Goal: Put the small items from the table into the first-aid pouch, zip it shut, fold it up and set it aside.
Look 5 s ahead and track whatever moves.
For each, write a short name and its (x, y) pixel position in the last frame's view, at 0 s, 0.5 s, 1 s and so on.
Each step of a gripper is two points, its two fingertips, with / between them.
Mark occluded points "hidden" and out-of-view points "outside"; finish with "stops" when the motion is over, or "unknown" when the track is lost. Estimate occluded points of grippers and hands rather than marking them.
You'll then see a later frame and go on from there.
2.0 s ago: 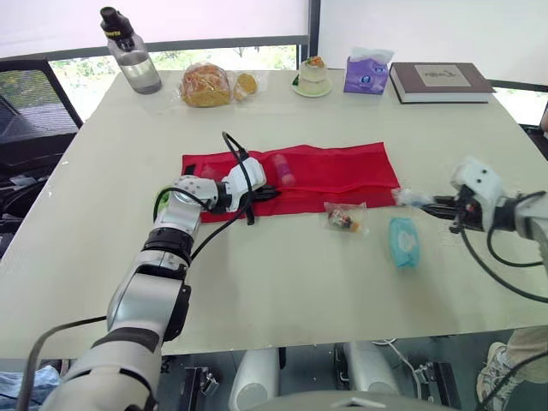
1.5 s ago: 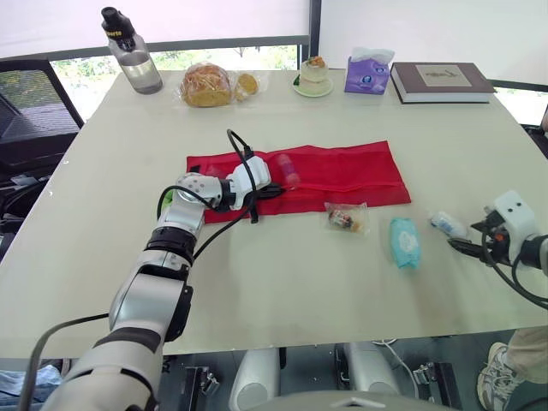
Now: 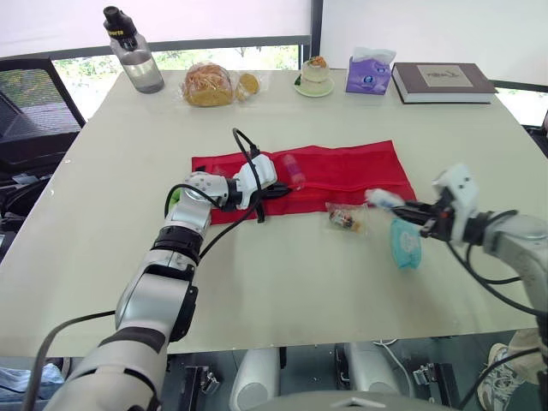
red first-aid pouch: (300, 181) (307, 182) (314, 184) (317, 184) (320, 185) (320, 185) (320, 185) (319, 185) (318, 184) (315, 184) (311, 183)
white gauze roll: (384, 199) (358, 194) (332, 189) (322, 182) (319, 175) (323, 182) (323, 182) (321, 177) (318, 174) (316, 175) (313, 175)
green ring zipper pull: (181, 202) (188, 205) (195, 208) (200, 210) (205, 212) (205, 212) (205, 212) (204, 212) (203, 212) (201, 211) (196, 209)
left gripper: (291, 187)/(291, 191) (299, 187)/(299, 191) (307, 187)/(307, 191) (312, 188)/(312, 192) (317, 189)/(317, 193) (317, 188)/(317, 192) (317, 188)/(317, 191) (316, 188)/(316, 191) (314, 189)/(314, 192) (310, 189)/(310, 192) (305, 189)/(305, 192)
right gripper: (390, 202)/(390, 208) (364, 194)/(364, 201) (337, 187)/(339, 193) (320, 187)/(323, 193) (321, 178)/(320, 185) (325, 191)/(322, 197) (330, 192)/(326, 198) (326, 186)/(323, 191) (325, 184)/(320, 189) (365, 182)/(358, 195) (432, 174)/(421, 203)

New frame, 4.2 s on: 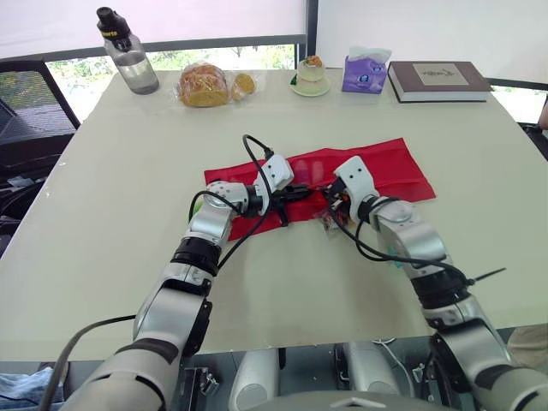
clear bag of small colorful items: (334, 219) (336, 219) (338, 218) (338, 218) (338, 218) (338, 217) (343, 205) (342, 197) (340, 189) (325, 177) (325, 181)
green ring zipper pull: (204, 212) (199, 210) (195, 209) (193, 208) (193, 208) (193, 208) (193, 208) (194, 213) (195, 219) (196, 221) (195, 224)
left gripper: (313, 189)/(313, 193) (308, 189)/(308, 192) (303, 189)/(303, 192) (301, 188)/(301, 192) (302, 188)/(302, 192) (302, 188)/(302, 192) (302, 188)/(302, 192) (306, 191)/(306, 194) (310, 193)/(310, 197) stops
right gripper: (325, 186)/(320, 190) (392, 179)/(383, 198) (459, 172)/(446, 206) (433, 180)/(423, 220) (360, 199)/(356, 234) (348, 213)/(347, 235) (353, 206)/(350, 218) (348, 197)/(345, 205) (342, 188)/(338, 193) (326, 186)/(322, 191) (325, 190)/(321, 194)

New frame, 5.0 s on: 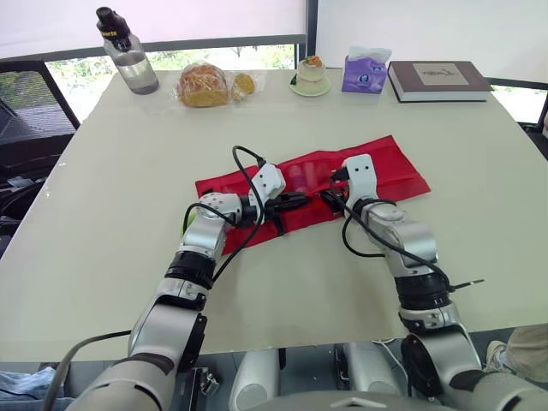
red first-aid pouch: (310, 191) (310, 191) (311, 191) (304, 189) (279, 188) (267, 189) (254, 190) (255, 190) (256, 189) (264, 186) (271, 184)
white gauze roll: (310, 177) (309, 177) (308, 177) (303, 175) (279, 175) (267, 175) (255, 176) hidden hidden hidden hidden
clear bag of small colorful items: (325, 181) (325, 181) (323, 176) (319, 174) (295, 174) (284, 175) (272, 176) hidden hidden hidden hidden
green ring zipper pull: (195, 224) (194, 224) (194, 224) (188, 223) (157, 213) hidden hidden hidden (134, 205) (141, 207) (148, 208)
left gripper: (311, 197)/(311, 200) (310, 198)/(310, 201) (310, 198)/(310, 201) (300, 193)/(300, 197) (268, 192)/(268, 195) (249, 179)/(258, 196) (230, 166)/(248, 196) (271, 176)/(283, 196) (312, 187)/(318, 195) (339, 179)/(341, 182) (349, 171)/(350, 174)
right gripper: (325, 190)/(321, 194) (336, 186)/(331, 190) (327, 177)/(324, 182) (336, 190)/(331, 193) (399, 202)/(385, 214) (421, 200)/(399, 223) (443, 197)/(414, 232) (444, 200)/(413, 235) (446, 203)/(412, 238) (444, 212)/(408, 237) (436, 219)/(405, 235)

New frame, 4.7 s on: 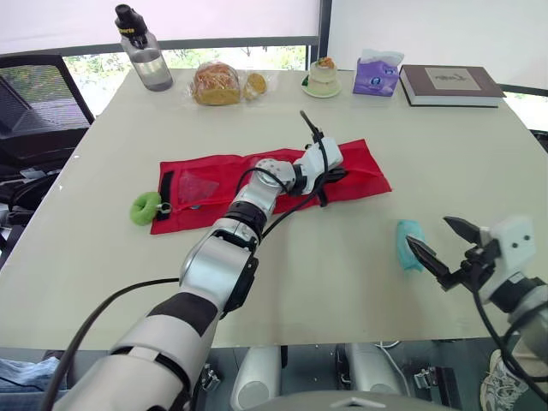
red first-aid pouch: (268, 183) (273, 184) (278, 184) (284, 186) (290, 188) (296, 191) (300, 193) (300, 193) (300, 193) (298, 193) (360, 201)
white gauze roll: hidden hidden hidden hidden hidden hidden hidden hidden (301, 179) (298, 180) (357, 187)
clear bag of small colorful items: hidden hidden hidden hidden hidden hidden hidden hidden (315, 180) (313, 180) (374, 187)
teal wipes pack: (411, 245) (407, 233) (404, 221) (399, 210) (391, 200) (383, 190) (377, 184) (376, 184) (375, 184) (372, 184) (432, 186)
green ring zipper pull: (146, 208) (150, 208) (155, 208) (160, 208) (166, 208) (172, 208) (176, 208) (176, 208) hidden hidden (249, 217)
left gripper: (346, 170)/(348, 174) (351, 171)/(352, 174) (356, 171)/(357, 174) (361, 172)/(362, 176) (370, 176)/(370, 180) (378, 181)/(378, 185) (383, 185)/(383, 189) (365, 187)/(366, 199) (321, 188)/(324, 221) (292, 182)/(297, 227) (289, 184)/(297, 229)
right gripper: (443, 218)/(406, 236) (431, 220)/(405, 234) (420, 222)/(404, 231) (409, 221)/(401, 227) (399, 209)/(392, 215) (388, 197)/(382, 203) (394, 198)/(388, 203) (415, 211)/(402, 216) (419, 212)/(394, 217) (398, 212)/(393, 215) (460, 216)/(457, 220)

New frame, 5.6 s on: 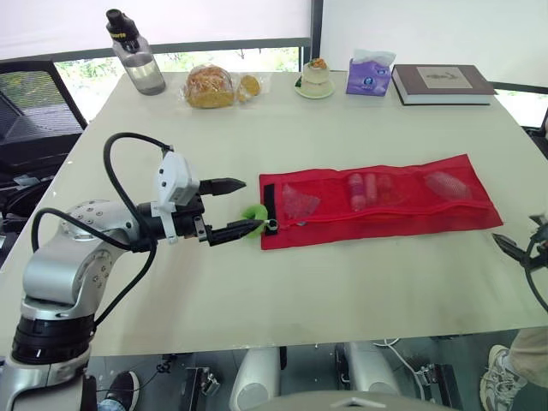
red first-aid pouch: (375, 203) (375, 203) (376, 203) (380, 204) (382, 204) stops
white gauze roll: (371, 188) (371, 188) (372, 188) (376, 190) (377, 190) stops
green ring zipper pull: (253, 221) (253, 221) (253, 221) (258, 219) (260, 216) (259, 218) (260, 218) (265, 217) (267, 217) (265, 214) (263, 214)
left gripper: (247, 184)/(265, 222) (221, 192)/(243, 215) (244, 239)/(262, 247) (274, 229)/(280, 235) (284, 223)/(285, 228) (279, 225)/(282, 231) (283, 223)/(261, 238) (287, 222)/(271, 241) (298, 218)/(281, 239) (291, 232)/(284, 239) (289, 234)/(285, 238)
right gripper: (529, 217)/(492, 234) (421, 190)/(396, 223) (401, 191)/(379, 228) (396, 193)/(375, 233) (393, 194)/(371, 236) (387, 196)/(365, 238) (378, 200)/(357, 244) (373, 199)/(349, 242) (367, 197)/(346, 241) (367, 197)/(344, 241) (361, 198)/(338, 240)

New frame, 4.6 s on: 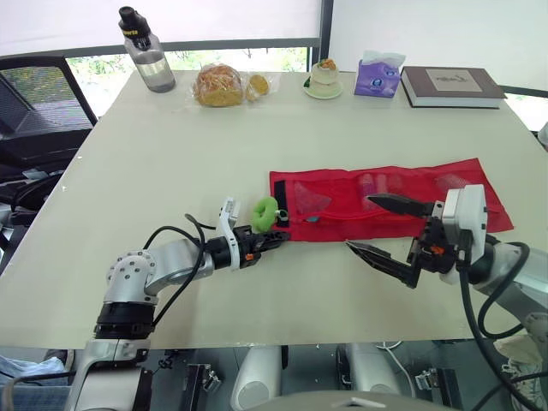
red first-aid pouch: (386, 204) (384, 202) (388, 201) (393, 199) (394, 198) (392, 197) (382, 196) (367, 195) (343, 194) (318, 194) (312, 196)
white gauze roll: (382, 189) (380, 188) (383, 186) (388, 185) (390, 184) (388, 183) (379, 182) (365, 182) (342, 182) (318, 183) (312, 185)
clear bag of small colorful items: (397, 188) (395, 187) (399, 186) (405, 185) (407, 184) (405, 183) (396, 183) (381, 183) (358, 184) (335, 186) (329, 187)
teal wipes pack: (457, 188) (457, 187) (460, 184) (464, 182) (465, 180) (463, 179) (455, 181) (444, 185) (424, 185) (403, 181) (397, 180)
green ring zipper pull: (265, 214) (263, 213) (269, 216) (276, 220) (277, 222) (286, 206) (315, 196) (351, 199) (400, 198) (447, 192) (454, 190)
left gripper: (289, 235)/(285, 239) (289, 234)/(285, 238) (296, 237)/(293, 241) (305, 240)/(303, 244) (308, 241)/(306, 246) (304, 240)/(302, 244) (289, 235)/(287, 239) (267, 228)/(266, 231) (239, 224)/(238, 228) (213, 229)/(213, 232) (208, 232)/(208, 236)
right gripper: (366, 197)/(344, 241) (359, 198)/(337, 239) (331, 201)/(314, 232) (298, 204)/(287, 224) (281, 213)/(276, 223) (290, 200)/(288, 205) (320, 190)/(318, 194) (357, 193)/(355, 197) (407, 194)/(404, 198) (452, 191)/(447, 199) (459, 196)/(446, 208)

